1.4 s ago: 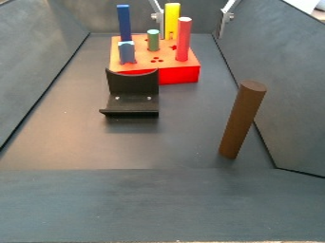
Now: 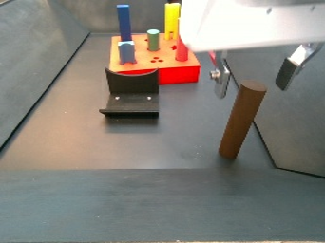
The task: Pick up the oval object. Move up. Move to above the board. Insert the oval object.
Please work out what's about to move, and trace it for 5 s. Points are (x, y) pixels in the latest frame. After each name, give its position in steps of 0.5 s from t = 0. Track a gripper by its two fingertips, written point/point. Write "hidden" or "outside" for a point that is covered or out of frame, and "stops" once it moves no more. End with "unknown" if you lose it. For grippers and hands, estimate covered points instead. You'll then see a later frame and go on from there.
brown oval peg: (242, 119) (242, 119) (243, 119) (243, 118) (246, 112) (251, 92) (259, 60) (256, 33) (237, 17) (211, 7) hidden
gripper: (223, 93)/(277, 87) (222, 109)/(271, 102) (236, 111)/(258, 108) (236, 109)/(258, 105) (237, 108)/(259, 104) (244, 82)/(269, 80) (251, 45)/(275, 44) outside outside outside outside

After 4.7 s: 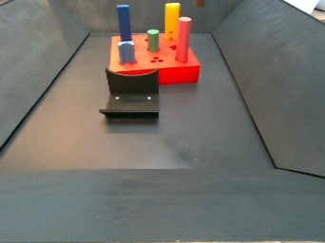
brown oval peg: (200, 3) hidden hidden hidden (162, 2) (155, 4) (153, 7) (150, 11) (146, 15) (149, 16) (152, 17)
gripper: outside outside outside outside outside outside outside outside outside outside outside/(150, 1)

